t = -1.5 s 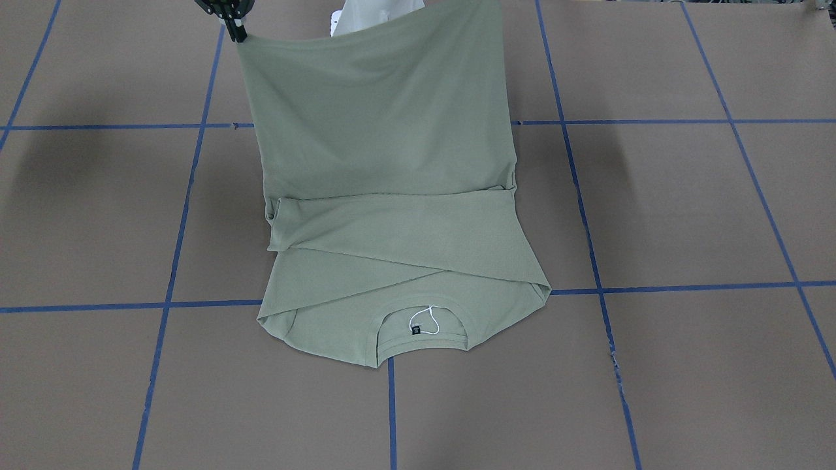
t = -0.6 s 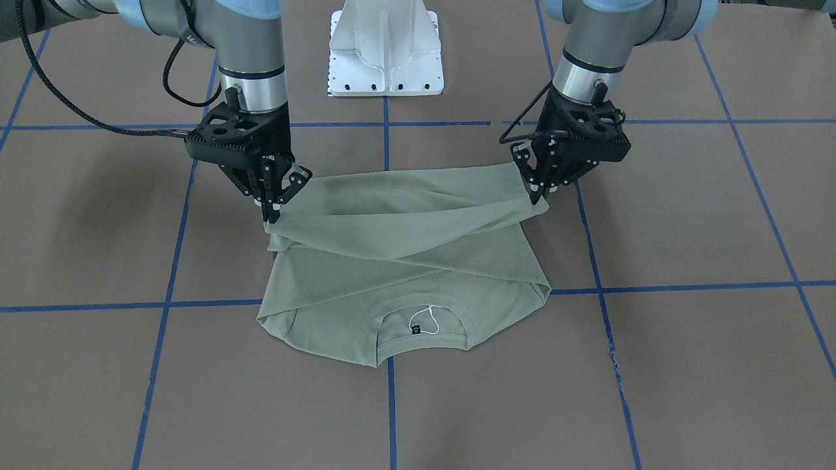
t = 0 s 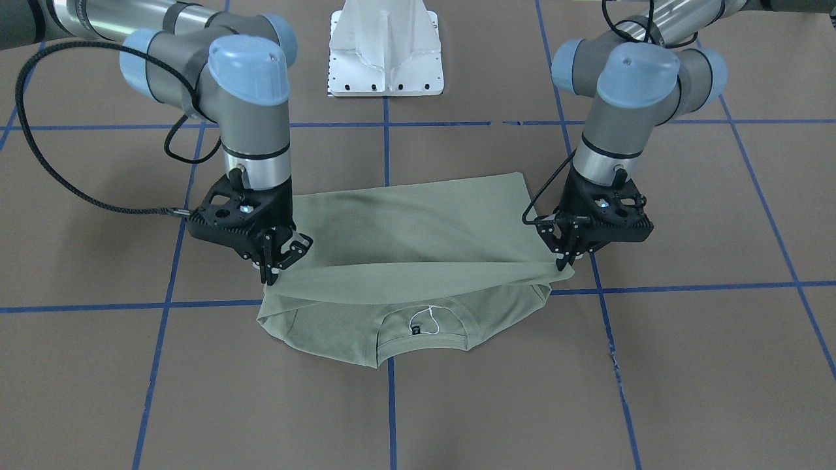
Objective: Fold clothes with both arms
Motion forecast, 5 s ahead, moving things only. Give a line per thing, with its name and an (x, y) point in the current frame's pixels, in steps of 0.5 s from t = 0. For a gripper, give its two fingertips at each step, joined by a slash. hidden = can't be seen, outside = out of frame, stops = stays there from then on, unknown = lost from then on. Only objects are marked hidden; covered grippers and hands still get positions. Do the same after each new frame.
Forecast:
green T-shirt: (406, 265) (406, 266) (405, 266) (405, 266) (405, 266) (405, 266) (405, 266) (409, 267) (417, 268) (425, 268) (450, 283)
robot's left gripper: (563, 267)/(560, 266) (557, 291)/(554, 291) (547, 287)/(545, 287) (561, 277)/(534, 274) (560, 219)/(515, 211) (531, 193)/(494, 188) (528, 189)/(493, 185) (523, 188)/(492, 184) (508, 188)/(507, 188) (540, 200)/(538, 200) (613, 273)/(612, 273)
robot's right gripper: (270, 277)/(268, 276) (269, 316)/(268, 316) (259, 325)/(258, 325) (280, 325)/(243, 319) (279, 302)/(224, 300) stops

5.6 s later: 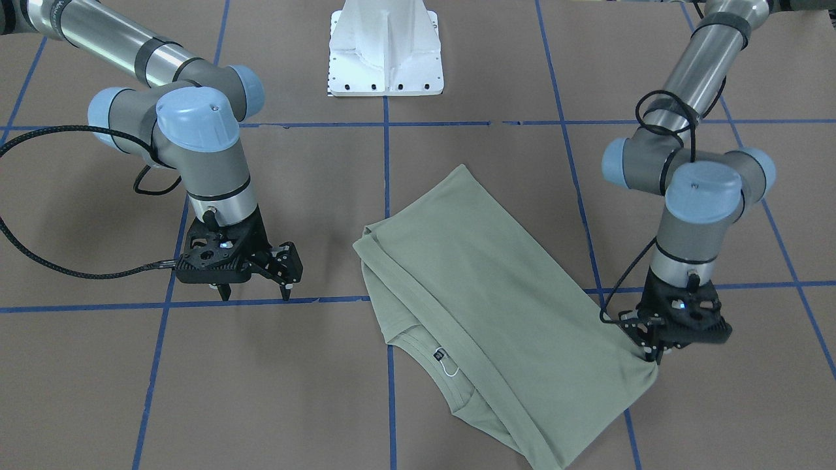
green T-shirt: (503, 321) (515, 329) (526, 336) (529, 338) (529, 338) (529, 338) (529, 338) (529, 338) (509, 328) (462, 304) (415, 279)
robot's left gripper: (661, 388)/(659, 388) (679, 410)/(661, 407) (678, 379)/(620, 364) (665, 357)/(610, 340) (666, 356)/(611, 339) (666, 355)/(611, 338) (666, 354)/(612, 338) (666, 354)/(612, 338) (666, 355)/(611, 338) (667, 350)/(612, 334) (667, 344)/(614, 327)
robot's right gripper: (286, 298)/(231, 298) (298, 293)/(244, 293) (381, 300)/(333, 293) (419, 309)/(385, 305) (418, 307)/(392, 305) (412, 309)/(387, 306) (413, 307)/(388, 305) (411, 308)/(389, 305) (402, 306)/(400, 306) (383, 275)/(382, 275) (326, 197)/(325, 197)

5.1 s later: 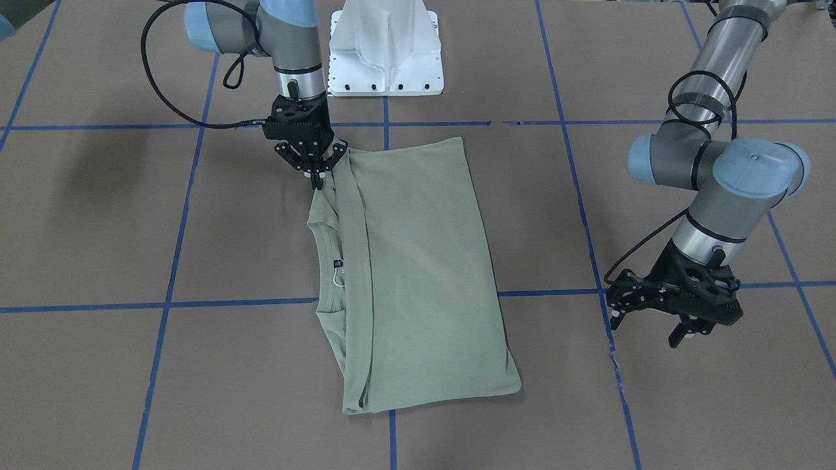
robot's right gripper: (322, 193)/(321, 193) (319, 180)/(308, 180) (356, 179)/(311, 180) (367, 189)/(327, 192) (365, 208)/(328, 210) (352, 212)/(322, 213) (317, 217)/(307, 218) (272, 209)/(255, 210) (329, 186)/(289, 187) (353, 157)/(313, 154) (331, 162)/(300, 159)

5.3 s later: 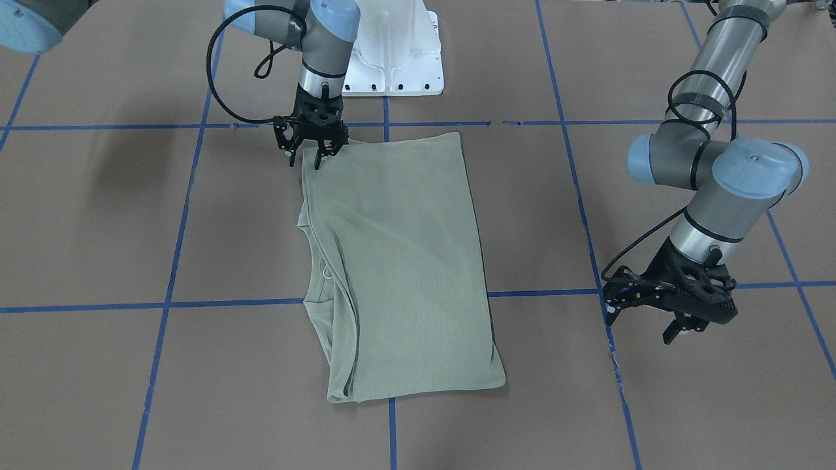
green T-shirt: (400, 268) (400, 268) (400, 268) (400, 268) (400, 268) (400, 268) (393, 269) (385, 271) stops
robot's left gripper: (662, 340)/(609, 322) (661, 340)/(609, 322) (661, 340)/(608, 322) (660, 339)/(608, 322) (660, 339)/(608, 322) (662, 337)/(610, 320) (663, 336)/(611, 319) (663, 335)/(611, 319) (647, 324)/(597, 307) (596, 246)/(553, 231) (527, 165)/(492, 156)
robot's right gripper: (305, 170)/(282, 167) (300, 170)/(275, 168) (346, 215)/(319, 216) (354, 277)/(329, 280) (357, 294)/(335, 299) (347, 298)/(338, 300) (321, 301)/(320, 302) (306, 298)/(292, 300) (335, 283)/(287, 290) (317, 233)/(270, 238) (307, 177)/(266, 177)

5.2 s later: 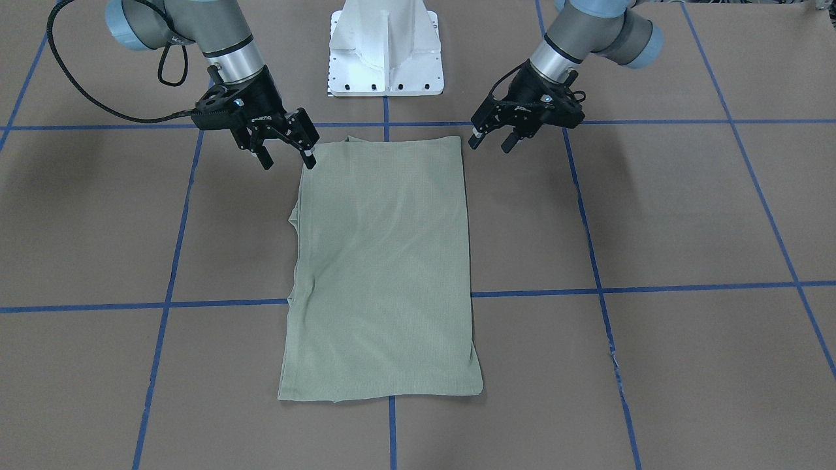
robot's left gripper: (503, 152)/(473, 148) (471, 150)/(446, 150) (462, 143)/(438, 143) (456, 143)/(434, 143) (450, 145)/(434, 145) (440, 145)/(439, 145) (439, 143)/(438, 143) (438, 141)/(437, 141) (437, 140)/(436, 140) (437, 139)/(435, 139) (435, 134)/(434, 133)
robot's right gripper: (311, 170)/(271, 170) (313, 167)/(273, 168) (313, 167)/(274, 168) (314, 168)/(275, 169) (316, 167)/(277, 168) (325, 165)/(297, 161) (341, 151)/(314, 144) (342, 156)/(314, 147) (347, 162)/(319, 153) (345, 164)/(327, 158) (341, 160)/(338, 159)

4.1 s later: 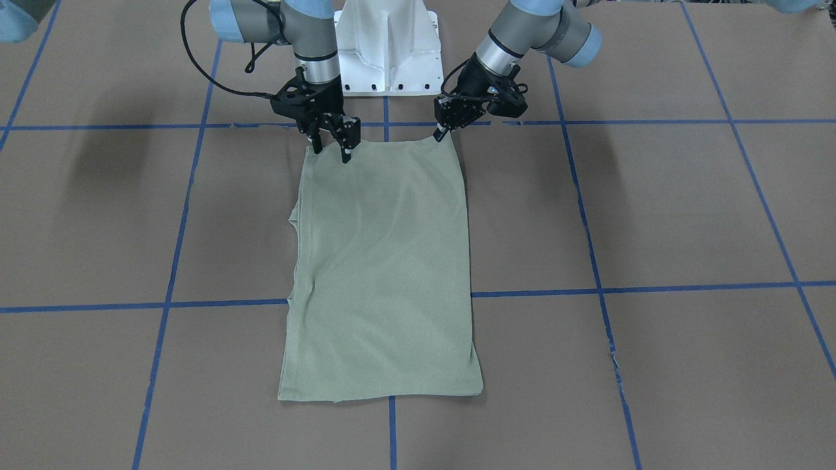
green T-shirt: (383, 272) (383, 266) (384, 261) (381, 205) (378, 169) (380, 202) (380, 216) (380, 220) stops
robot's left gripper: (437, 140)/(436, 140) (437, 139)/(435, 139) (435, 129)/(434, 129) (440, 51)/(438, 50) (437, 58)/(435, 58) (437, 133)/(435, 133) (443, 184)/(441, 184) (457, 218)/(455, 218) (456, 239)/(454, 239) (457, 255)/(454, 255) (489, 264)/(461, 262)
robot's right gripper: (348, 162)/(320, 153) (343, 164)/(330, 159) (341, 158)/(339, 157) (326, 81)/(323, 81) (324, 79)/(321, 78) (343, 153)/(340, 152) (342, 196)/(339, 195) (344, 224)/(341, 223) (331, 240)/(328, 238) (330, 250)/(327, 249) (342, 261)/(309, 251)

